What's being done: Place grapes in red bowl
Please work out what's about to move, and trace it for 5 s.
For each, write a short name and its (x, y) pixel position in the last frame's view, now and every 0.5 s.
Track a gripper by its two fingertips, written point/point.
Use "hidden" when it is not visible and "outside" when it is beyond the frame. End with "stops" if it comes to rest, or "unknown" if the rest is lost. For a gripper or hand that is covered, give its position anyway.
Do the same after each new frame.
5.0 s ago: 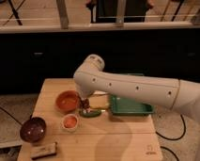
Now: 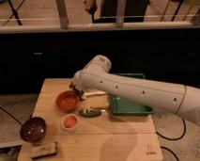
bunch of dark grapes: (77, 89) (76, 89) (75, 89) (75, 88) (74, 88) (73, 88) (73, 88) (72, 87) (72, 87) stops
robot's right gripper: (76, 86)/(75, 85) (75, 85)/(74, 84) (74, 85)/(73, 83) (73, 84)/(73, 83) (73, 84)/(72, 83) (73, 83)/(72, 82) stops

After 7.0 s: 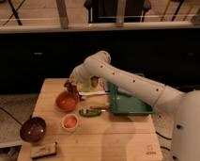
bunch of dark grapes: (71, 87) (71, 88) (71, 88) (72, 88) (70, 95) (67, 102) stops
robot's right gripper: (72, 83)/(71, 82) (72, 83)/(71, 82) (75, 87)/(68, 78) (79, 90)/(64, 74) stops

